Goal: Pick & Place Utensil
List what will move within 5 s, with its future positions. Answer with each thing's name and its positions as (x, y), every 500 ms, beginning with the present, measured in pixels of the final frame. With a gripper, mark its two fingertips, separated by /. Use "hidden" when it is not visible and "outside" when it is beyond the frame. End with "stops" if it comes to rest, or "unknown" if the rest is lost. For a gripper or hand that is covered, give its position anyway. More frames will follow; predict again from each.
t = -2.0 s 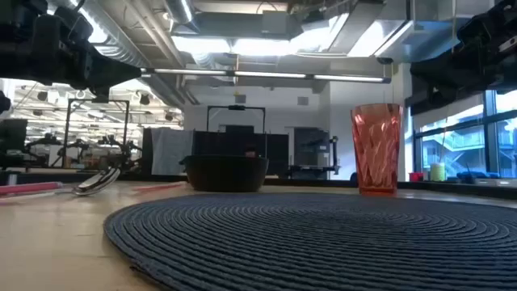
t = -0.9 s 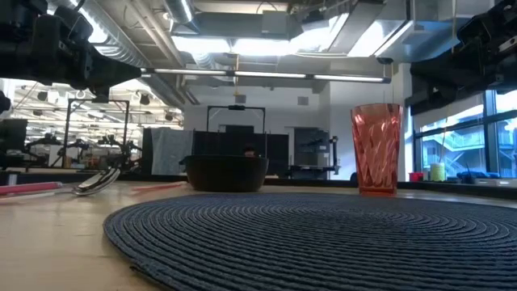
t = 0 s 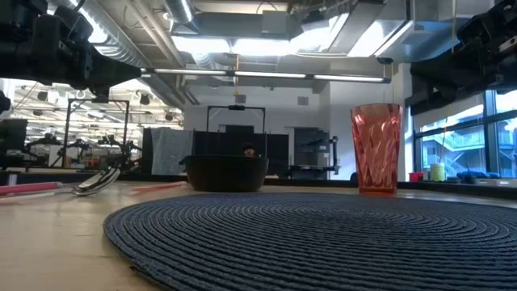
robot's left gripper: (141, 74)/(141, 74) (141, 74)/(141, 74) (141, 74)/(141, 74) (141, 74)/(141, 74) (141, 74)/(141, 74) (141, 74)/(141, 74) (141, 74)/(141, 74) (141, 71)/(141, 71) (142, 53)/(142, 53) (165, 46)/(165, 46) (218, 117)/(218, 117)

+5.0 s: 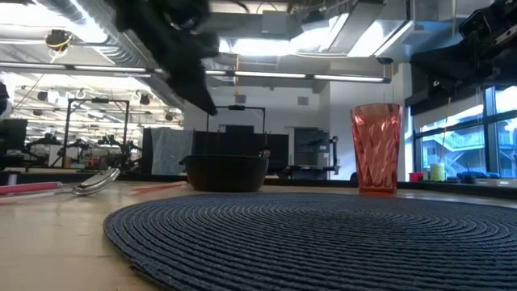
black bowl: (226, 173) (226, 173) (226, 173) (226, 173) (226, 173) (226, 173) (240, 151) (309, 115) (357, 137) (373, 165) (370, 175)
robot's left gripper: (218, 117)/(218, 117) (227, 134)/(227, 135) (243, 122)/(238, 127) (231, 147)/(229, 146) (222, 174)/(218, 178) (220, 176)/(219, 178) (235, 153)/(235, 153) (278, 126)/(277, 126) (324, 155)/(324, 155) (323, 180)/(323, 180) (328, 182)/(314, 184)

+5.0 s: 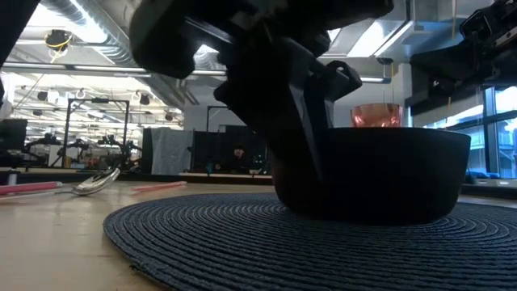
robot's left gripper: (328, 182)/(314, 184) (336, 74)/(315, 62) outside (177, 14)/(177, 14) (158, 32)/(158, 32) (151, 9)/(151, 9) (134, 9)/(134, 9) (138, 39)/(138, 39) (138, 28)/(138, 28) stops
robot's right gripper: (414, 64)/(413, 64) (414, 64)/(413, 64) (415, 63)/(414, 64) (414, 64)/(413, 64) (412, 62)/(412, 62) (413, 60)/(412, 61) (412, 62)/(412, 62) (412, 61)/(412, 62) (412, 65)/(412, 66) (412, 65)/(412, 66) (409, 37)/(408, 37)

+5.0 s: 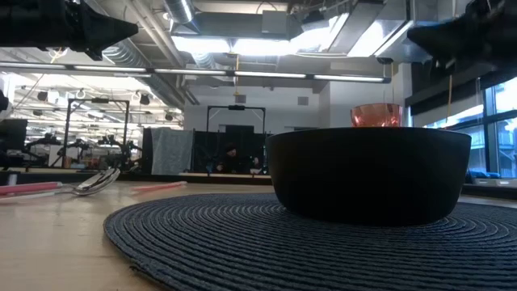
pink translucent cup: (376, 148) (376, 148) (376, 148) (376, 148) (376, 148) (383, 146) (390, 141) (398, 135) (406, 129) (415, 135) (415, 135)
robot's right gripper: (409, 37)/(408, 37) (370, 33)/(370, 34) (389, 57)/(382, 61) (383, 93)/(374, 96) (385, 125)/(377, 125) (384, 129)/(383, 129) (389, 78)/(389, 79) (438, 78)/(437, 79) (423, 99)/(421, 100) (433, 116)/(431, 117) (433, 81)/(416, 88)

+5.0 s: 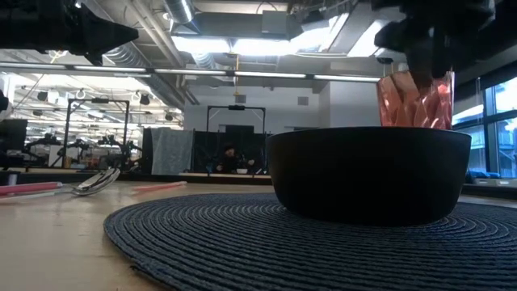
robot's left gripper: (139, 35)/(139, 35) (139, 35)/(139, 35) (139, 35)/(139, 35) (140, 38)/(140, 38) (140, 41)/(140, 41) (140, 42)/(140, 41) (146, 67)/(146, 67) (182, 127)/(182, 127) (195, 160)/(195, 160) (174, 168)/(178, 169) (162, 182)/(170, 184)
robot's right gripper: (433, 81)/(416, 88) outside outside (439, 6)/(439, 6) (437, 21)/(436, 21) (433, 38)/(433, 38) (421, 47)/(421, 47) (421, 47)/(421, 47) (426, 46)/(426, 46) stops

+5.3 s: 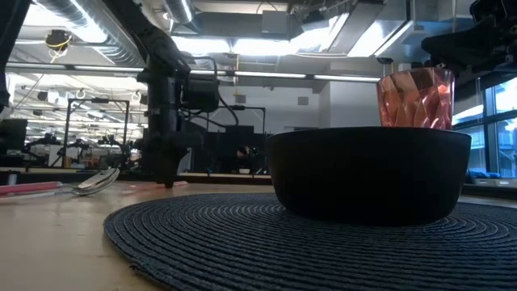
pink straw: (159, 187) (169, 185) (184, 155) (272, 36) (358, 9) (427, 24) (426, 69) (431, 86) (441, 91) stops
robot's left gripper: (157, 192)/(164, 195) (162, 194)/(162, 195) (204, 156)/(204, 156) outside outside outside outside (427, 15)/(430, 5) outside (219, 41)/(219, 41) (174, 122)/(174, 122)

